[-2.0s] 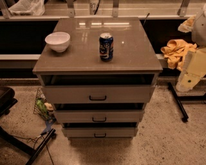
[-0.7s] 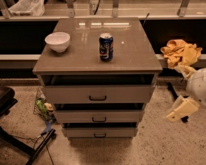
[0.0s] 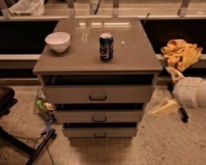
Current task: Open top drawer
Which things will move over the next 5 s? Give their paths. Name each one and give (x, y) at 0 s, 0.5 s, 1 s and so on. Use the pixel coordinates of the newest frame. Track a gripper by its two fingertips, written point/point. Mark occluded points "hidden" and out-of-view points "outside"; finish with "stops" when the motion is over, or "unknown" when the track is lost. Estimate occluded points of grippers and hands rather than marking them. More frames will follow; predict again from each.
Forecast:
robot gripper with yellow fingers: (166, 68)/(152, 113) (164, 67)/(148, 113) (156, 68)/(139, 113) (149, 70)/(132, 112) (141, 73)/(126, 112) (136, 72)/(122, 111) (132, 73)/(120, 111) (131, 74)/(120, 111) (132, 75)/(120, 113) (133, 77)/(121, 116) (134, 79)/(122, 119)

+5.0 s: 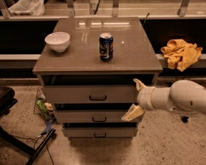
grey top drawer: (98, 90) (98, 90) (98, 90) (98, 90) (98, 90) (98, 90) (98, 92) (98, 93) (98, 94) (98, 96) (98, 98)
robot gripper with yellow fingers: (134, 79)/(122, 119) (133, 79)/(121, 116) (131, 79)/(119, 113) (128, 76)/(115, 110) (124, 79)/(114, 105) (121, 83)/(115, 97) (120, 86)/(117, 94) (119, 89)/(117, 96) (120, 91)/(118, 98) (121, 94)/(119, 101) (123, 98)/(122, 105)

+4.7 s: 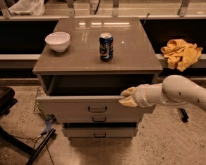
grey top drawer: (98, 96) (98, 99) (97, 102) (97, 104) (97, 104) (97, 104) (97, 104) (97, 104) (97, 106) (97, 109) (97, 113)
robot gripper with yellow fingers: (121, 94)/(119, 101) (124, 100)/(123, 107) (127, 107)/(127, 113) (129, 113)/(129, 116) (128, 106)/(128, 109) (126, 99)/(126, 102) (123, 98)/(123, 101) (117, 97)/(117, 99) (115, 103)/(115, 106) (115, 108)/(114, 112) (119, 113)/(118, 117)

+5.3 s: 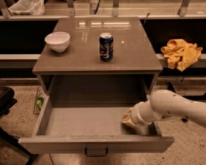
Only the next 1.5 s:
grey top drawer: (97, 117) (97, 120) (97, 124) (97, 124)
robot gripper with yellow fingers: (123, 118)/(122, 121) (131, 128)/(130, 132) (136, 135)/(136, 139) (135, 134)/(135, 139)

